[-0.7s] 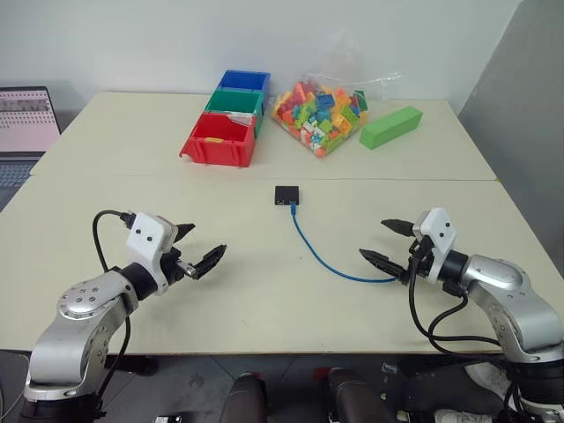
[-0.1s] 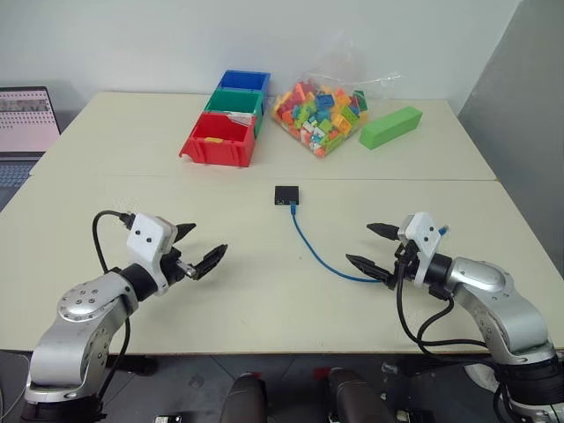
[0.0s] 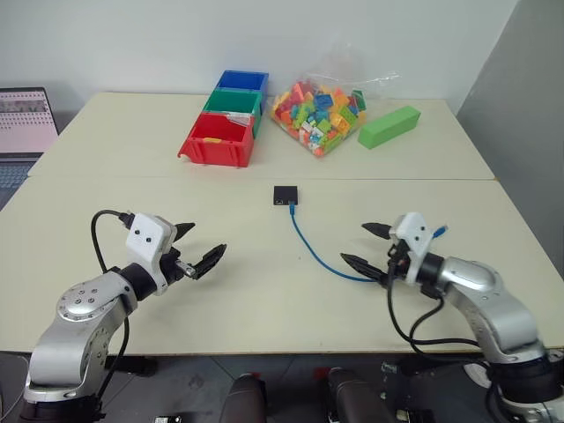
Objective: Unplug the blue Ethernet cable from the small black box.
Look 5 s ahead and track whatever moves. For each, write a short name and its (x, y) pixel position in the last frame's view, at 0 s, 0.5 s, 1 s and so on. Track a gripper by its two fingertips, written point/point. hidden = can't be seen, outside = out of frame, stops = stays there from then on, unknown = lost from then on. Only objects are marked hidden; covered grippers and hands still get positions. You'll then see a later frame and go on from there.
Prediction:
small black box: (286, 196) (286, 196) (286, 196) (297, 226) (305, 249) (307, 249) (303, 248) (272, 250) (267, 251) (263, 254) (261, 259)
blue Ethernet cable: (363, 278) (363, 278) (363, 278) (395, 296) (422, 310) (423, 310) (419, 304) (394, 273) (390, 272) stops
left gripper: (196, 224)/(227, 245) (202, 228)/(229, 252) (207, 230)/(232, 257) (221, 235)/(242, 265) (234, 243)/(251, 274) (242, 252)/(257, 284) (245, 241)/(259, 271) (257, 234)/(267, 256) (265, 239)/(268, 253) (267, 245)/(267, 255) (265, 250)/(265, 261)
right gripper: (361, 225)/(340, 255) (325, 216)/(310, 232) (295, 211)/(288, 214) (316, 239)/(311, 243) (332, 259)/(326, 265) (326, 250)/(315, 262) (319, 246)/(316, 252) (289, 234)/(288, 243) (283, 234)/(283, 244) (282, 236)/(282, 254) (284, 240)/(285, 271)

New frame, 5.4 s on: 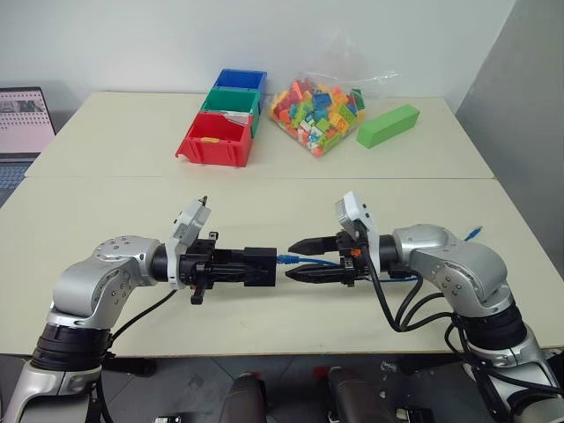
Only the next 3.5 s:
small black box: (260, 267) (262, 265) (263, 264) (253, 262) (241, 258) (231, 224) (203, 188) (203, 196)
blue Ethernet cable: (386, 280) (386, 281) (387, 282) (394, 286) (403, 291) (419, 283) stops
left gripper: (266, 259)/(267, 271) (267, 257)/(268, 269) (268, 256)/(269, 269) (258, 254)/(260, 266) (246, 250)/(248, 262) (233, 217)/(239, 226) (202, 183)/(211, 191) (200, 191)/(211, 199)
right gripper: (288, 249)/(285, 273) (282, 249)/(279, 266) (283, 253)/(281, 260) (298, 241)/(296, 247) (317, 226)/(316, 232) (352, 188)/(343, 196) (329, 182)/(310, 202) (303, 199)/(289, 225)

